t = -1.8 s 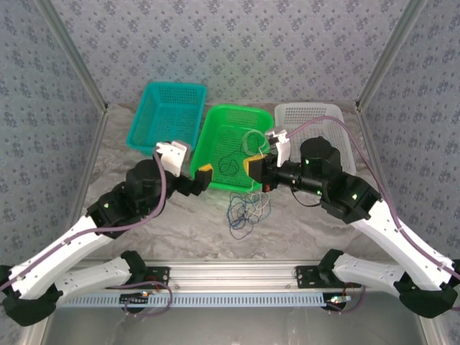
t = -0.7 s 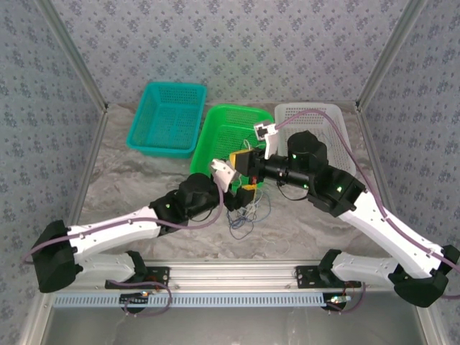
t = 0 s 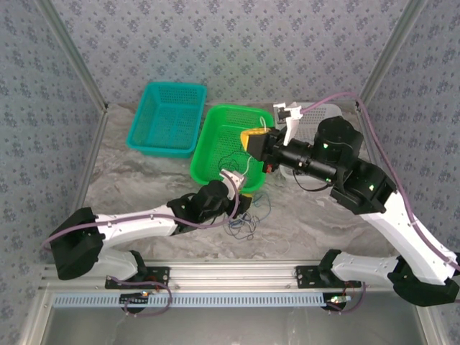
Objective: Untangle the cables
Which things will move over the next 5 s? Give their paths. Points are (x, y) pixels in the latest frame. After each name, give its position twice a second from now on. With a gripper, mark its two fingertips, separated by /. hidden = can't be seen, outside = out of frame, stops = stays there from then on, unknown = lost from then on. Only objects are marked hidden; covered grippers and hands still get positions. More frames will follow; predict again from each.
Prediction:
white cable: (254, 149) (246, 144) (239, 138) (232, 136) (225, 138) (205, 126) (181, 102) (169, 110) (165, 134) (162, 137) (162, 137)
robot's left gripper: (240, 190)/(250, 196) (217, 187)/(234, 196) (180, 164)/(205, 175) (198, 143)/(220, 153) (216, 139)/(218, 140) (191, 126)/(191, 126) (172, 94)/(173, 94) (157, 79)/(157, 79) (159, 129)/(170, 126) (158, 139)/(180, 133) (160, 154)/(182, 150)
robot's right gripper: (242, 136)/(243, 135) (257, 109)/(258, 109) (223, 119)/(223, 119) (209, 122)/(210, 122) (206, 122)/(206, 122) (199, 113)/(208, 112) (208, 123)/(222, 123) (223, 145)/(238, 145) (245, 177)/(260, 176) (256, 217)/(269, 214) (248, 215)/(258, 212)

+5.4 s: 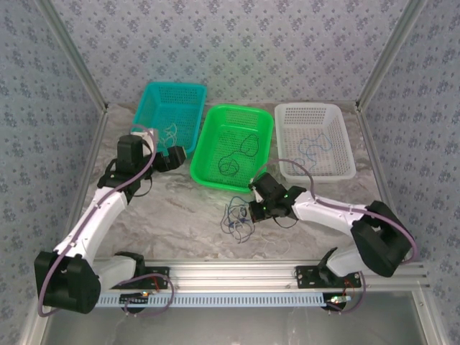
white cable: (239, 222) (232, 206) (229, 201) (227, 195) (224, 191) (221, 188) (217, 185) (212, 180) (206, 174) (199, 168) (191, 161)
black cable: (238, 221) (235, 218) (235, 217) (234, 216) (234, 215) (233, 213) (232, 212) (231, 212) (229, 212) stops
black cable: (239, 156) (239, 156) (239, 156) (239, 156) (239, 156) (239, 156) (239, 156) (239, 157) (237, 161) (235, 167) (233, 174)
robot's left gripper: (160, 157)/(181, 151) (160, 161)/(182, 156) (189, 164)/(205, 167) (215, 174)/(226, 181) (229, 176)/(230, 176) (226, 172)/(227, 172) (223, 168)/(223, 168) (216, 164)/(216, 164) (197, 153)/(198, 153) (192, 147)/(193, 148) (178, 140)/(179, 140)
robot's right gripper: (252, 212)/(253, 212) (242, 197)/(242, 196) (238, 180)/(239, 179) (233, 180)/(233, 180) (234, 179)/(234, 178) (229, 184)/(244, 180) (222, 183)/(238, 181) (216, 191)/(229, 188) (215, 200)/(226, 197) (218, 197)/(232, 193) (219, 192)/(235, 188)

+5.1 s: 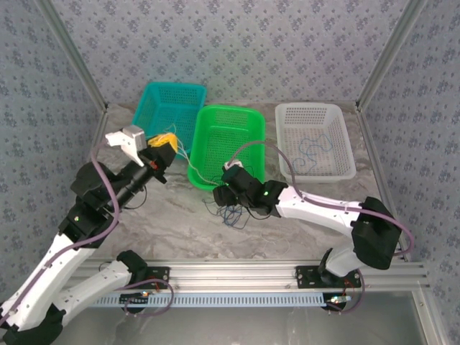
white cable: (190, 160) (174, 144) (164, 134) (161, 133) (158, 130) (158, 129) (157, 129) (159, 127) (160, 123) (159, 116) (158, 110)
green plastic basket: (226, 148) (226, 148) (226, 148) (229, 147) (240, 143) (250, 140) (247, 135) stops
white plastic basket: (314, 142) (314, 142) (314, 142) (316, 142) (324, 142) (341, 144) (350, 145) (350, 145) (348, 145) (344, 146) (341, 146)
black cable: (233, 175) (233, 175) (233, 175) (233, 175) hidden hidden hidden (244, 159) stops
blue cable: (312, 152) (312, 152) (312, 152) (312, 152) (315, 152) (331, 153) (341, 153) (341, 153) (339, 153) (336, 153) (333, 153)
robot's left gripper: (174, 136)/(175, 137) (148, 115)/(149, 115) (152, 107)/(153, 107) (150, 110)/(150, 110) (148, 110)/(149, 110) (147, 110)/(148, 110) (148, 110)/(149, 110) (150, 111)/(151, 111) (153, 105)/(154, 104) (153, 107)/(153, 107) (153, 93)/(153, 93)
robot's right gripper: (218, 192)/(235, 187) (216, 199)/(232, 191) (218, 201)/(234, 193) (226, 198)/(242, 187) (223, 193)/(231, 184) (234, 179)/(236, 176) (232, 174)/(233, 172) (231, 169)/(240, 154) (294, 149)/(314, 148) (295, 160)/(313, 161) (293, 166)/(298, 166)

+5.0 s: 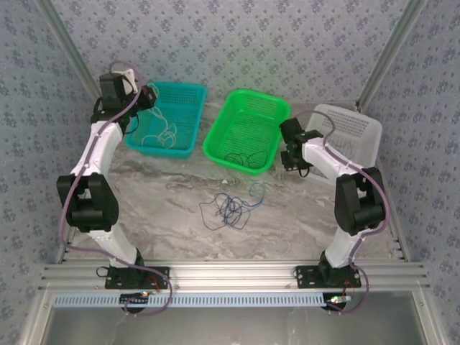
white cable: (158, 110) (162, 121) (167, 132) (168, 137) stops
white cable: (275, 244) (275, 244) (275, 244) (275, 244) (275, 244) (274, 243) (273, 242) (257, 195) (244, 171) (237, 162) (240, 160)
white plastic basket: (341, 146) (333, 144) (325, 142) (321, 141) stops
blue cable: (333, 153) (325, 152) (318, 150) hidden (313, 149) stops
robot's left gripper: (153, 93)/(153, 93) (157, 112)/(164, 108) (149, 126)/(168, 117) (164, 137)/(186, 131) (176, 152)/(198, 151) (178, 155)/(200, 154) (177, 154)/(199, 153) (191, 152)/(211, 155) (216, 162)/(227, 170) (224, 170)/(233, 177) (228, 168)/(228, 168)
robot's right gripper: (293, 166)/(298, 165) (289, 168)/(294, 167) (283, 170)/(287, 168) (275, 168)/(291, 163) (277, 206)/(295, 203) (284, 243)/(301, 242) (284, 241)/(285, 240) (272, 198)/(273, 198) (256, 180)/(256, 180) (247, 174)/(247, 174) (251, 171)/(252, 171)

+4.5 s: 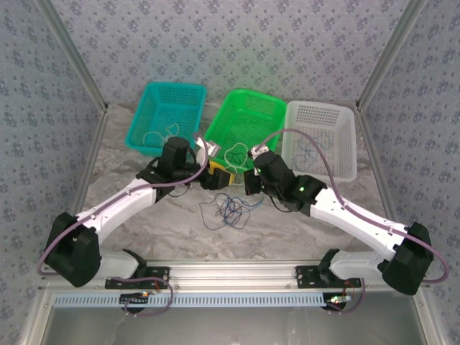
white cable: (237, 162) (240, 160) (231, 161) (220, 160) (213, 152) (200, 130) (181, 117) (171, 121) (178, 130) stops
robot's left gripper: (224, 170)/(233, 177) (228, 168)/(228, 169) (222, 162)/(222, 163) (197, 149)/(198, 149) (195, 137)/(196, 137) (186, 122)/(187, 122) (158, 97)/(159, 97) (157, 100)/(158, 100) (151, 115)/(164, 111) (153, 117)/(178, 113) (156, 137)/(182, 137)
robot's right gripper: (247, 174)/(247, 174) (251, 171)/(252, 171) (251, 172)/(251, 172) (258, 178)/(260, 178) (252, 177)/(272, 178) (233, 178)/(254, 174) (236, 181)/(258, 176) (243, 180)/(265, 176) (255, 168)/(273, 170) (257, 165)/(274, 168) (256, 165)/(270, 167)

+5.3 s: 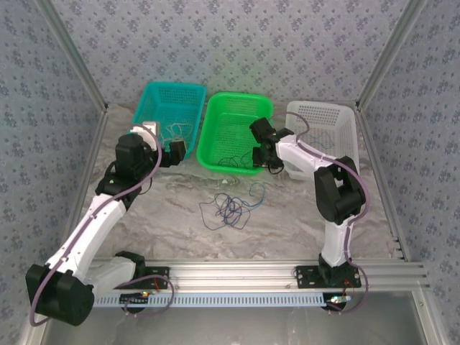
blue cable: (239, 206) (239, 206) (239, 206) (239, 206) (239, 206) (241, 204) (250, 195) (251, 189) (251, 186) (255, 180) (260, 179)
black cable: (224, 212) (224, 212) (224, 212) (224, 212) (224, 212) (225, 211) (235, 208) (239, 206) stops
robot's left gripper: (154, 141)/(180, 142) (155, 144)/(180, 145) (171, 158)/(195, 161) (176, 162)/(200, 165) (180, 164)/(203, 167) (180, 164)/(203, 167) (182, 164)/(206, 168) (214, 162)/(235, 174) (236, 162)/(251, 171) (239, 167)/(249, 173) (243, 174)/(244, 174)
robot's right gripper: (259, 164)/(269, 164) (262, 160)/(275, 160) (256, 155)/(274, 154) (260, 197)/(274, 197) (254, 200)/(265, 200) (259, 201)/(259, 201) (270, 176)/(270, 176) (272, 168)/(272, 168) (271, 165)/(271, 165) (291, 159)/(291, 159) (304, 161)/(305, 161)

